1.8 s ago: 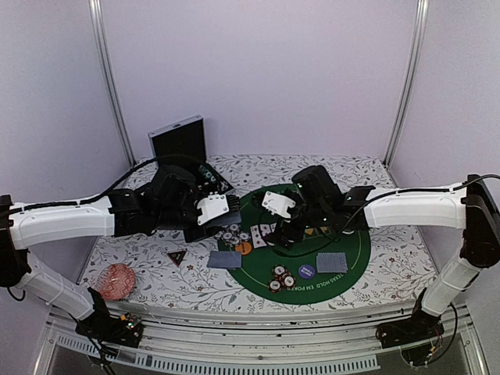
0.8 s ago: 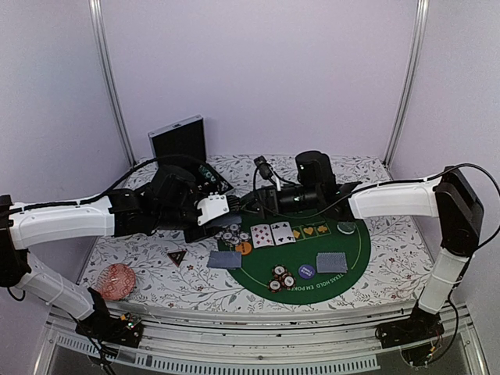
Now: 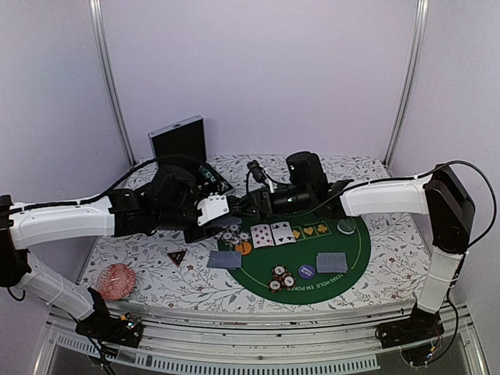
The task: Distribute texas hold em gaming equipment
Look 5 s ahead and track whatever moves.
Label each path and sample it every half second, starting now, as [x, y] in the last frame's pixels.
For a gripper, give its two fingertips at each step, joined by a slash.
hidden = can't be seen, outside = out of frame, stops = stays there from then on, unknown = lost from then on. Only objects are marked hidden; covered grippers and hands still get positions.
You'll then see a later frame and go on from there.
red diamonds playing card: [224, 218] [227, 217] [230, 216] [242, 203] [254, 187] hidden hidden [298, 227] stops
robot's right gripper: [233, 212]/[242, 212] [237, 211]/[243, 210] [239, 210]/[240, 210] [248, 205]/[248, 205] [279, 176]/[279, 176] [317, 189]/[317, 189] [313, 218]/[313, 217] [308, 232]/[309, 232] [304, 237]/[304, 236] [300, 238]/[300, 234] [295, 247]/[294, 232]

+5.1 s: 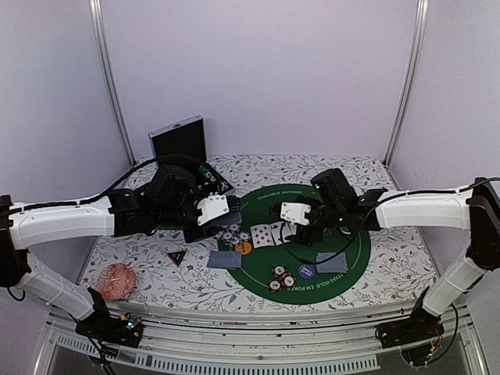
blue-backed playing card: [224, 218] [224, 218] [224, 218] [224, 218] [226, 217] [230, 215] [233, 213] [237, 204] [267, 188] [304, 194] [302, 197]
robot's right gripper: [286, 239]/[289, 212] [253, 198]/[264, 186] [231, 211]/[240, 207] [233, 213]/[241, 211] [237, 211]/[242, 209] [241, 209]/[242, 209] [243, 209]/[243, 209] [246, 202]/[246, 202] [274, 186]/[274, 186] [320, 196]/[320, 196] [313, 196]/[313, 196]

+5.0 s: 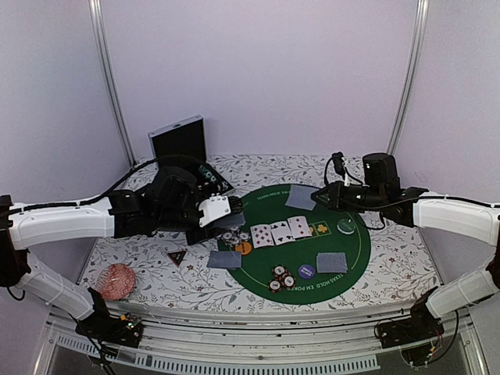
deck of blue-backed cards: [227, 221] [230, 275] [232, 294] stops
blue-backed playing card: [302, 197] [288, 207] [284, 212] [284, 213] [284, 213] [286, 214] [287, 215] stops
blue-backed playing card: [227, 220] [230, 274] [232, 293] stops
robot's left gripper: [222, 213]/[226, 231] [229, 277]/[228, 295] [230, 290]/[228, 308] [231, 283]/[227, 314] [227, 260]/[226, 296] [168, 222]/[195, 232] [158, 249]/[186, 255] [165, 252]/[187, 257] stops
robot's right gripper: [312, 197]/[312, 197] [297, 205]/[297, 205] [295, 210]/[295, 210] [295, 211]/[295, 211] [295, 211]/[295, 211] [295, 212]/[296, 212] [297, 213]/[298, 213] stops

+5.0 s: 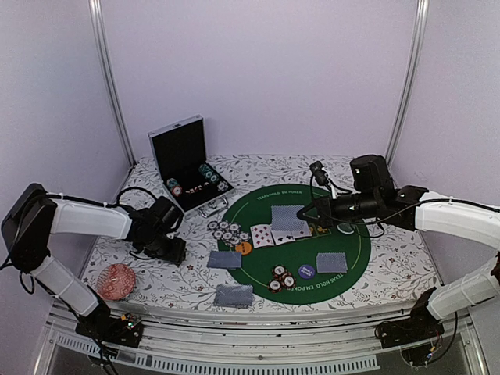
blue-backed playing card: [287, 218] [287, 217] [291, 214] [299, 209] [304, 208] [305, 209] [319, 209] [323, 214] [323, 218] [322, 221] [320, 221]
black and red triangular marker: [177, 257] [176, 257] hidden hidden hidden [245, 213] stops
robot's left gripper: [167, 254]/[184, 257] [165, 253]/[182, 257] [189, 232]/[206, 240] [235, 215]/[249, 226] [240, 206]/[254, 215] [234, 205]/[250, 215] [231, 181]/[251, 198] [233, 238]/[243, 265] [233, 242]/[243, 269] stops
robot's right gripper: [298, 215]/[298, 215] [297, 214]/[298, 214] [302, 209]/[303, 209] [312, 204]/[312, 204] [315, 207]/[315, 207] [317, 206]/[317, 206] [329, 208]/[329, 208] [332, 214]/[332, 215] [328, 225]/[328, 226] [331, 223]/[331, 224] [325, 225]/[327, 229]

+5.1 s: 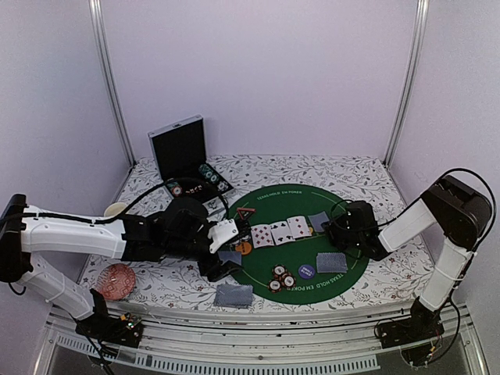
deck of blue-backed cards: [234, 296] [234, 296] [234, 296] [234, 296] [234, 296] [234, 296] [234, 296] [234, 296] [234, 295] [235, 284] [236, 262]
blue-backed playing card: [234, 295] [234, 295] [234, 295] [234, 295] [234, 295] [234, 295] [234, 295] [234, 295] [234, 293] [235, 282] [237, 261]
robot's left gripper: [232, 242]/[242, 269] [232, 243]/[242, 271] [231, 245]/[241, 272] [232, 252]/[239, 282] [235, 266]/[233, 301] [236, 276]/[231, 309] [236, 285]/[231, 314] [235, 291]/[231, 311] [236, 287]/[231, 310] [236, 275]/[235, 292] [237, 245]/[237, 265]
robot's right gripper: [323, 224]/[325, 229] [322, 227]/[322, 228] [321, 230]/[321, 230] [318, 221]/[323, 232] [318, 209]/[332, 229] [325, 201]/[341, 217] [328, 201]/[346, 216] [329, 201]/[348, 215] [332, 199]/[351, 213] [333, 190]/[352, 201] [301, 211]/[315, 213]

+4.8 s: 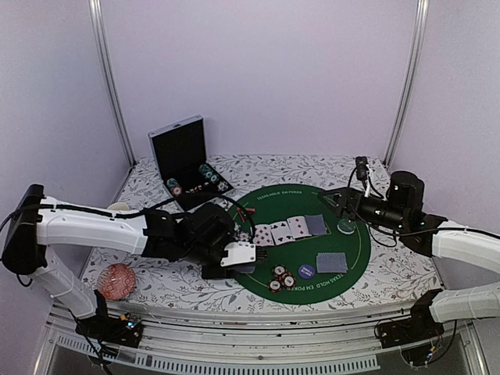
deck of blue-backed cards: [237, 265] [236, 257] [235, 249] stops
blue-backed playing card: [237, 263] [236, 255] [236, 247] [238, 245] [244, 242] [253, 236] [263, 228] [273, 220] [334, 195] [348, 200] [343, 210]
robot's left gripper: [237, 254]/[237, 273] [235, 238]/[236, 258] [233, 234]/[235, 254] stops
robot's right gripper: [318, 195]/[333, 198] [268, 224]/[279, 223] [250, 235]/[259, 234] [247, 239]/[254, 239] [251, 239]/[255, 239] [253, 238]/[253, 238] [261, 232]/[261, 232] [285, 212]/[286, 212] [349, 192]/[349, 192] [357, 198]/[357, 199] [351, 211]/[352, 212]

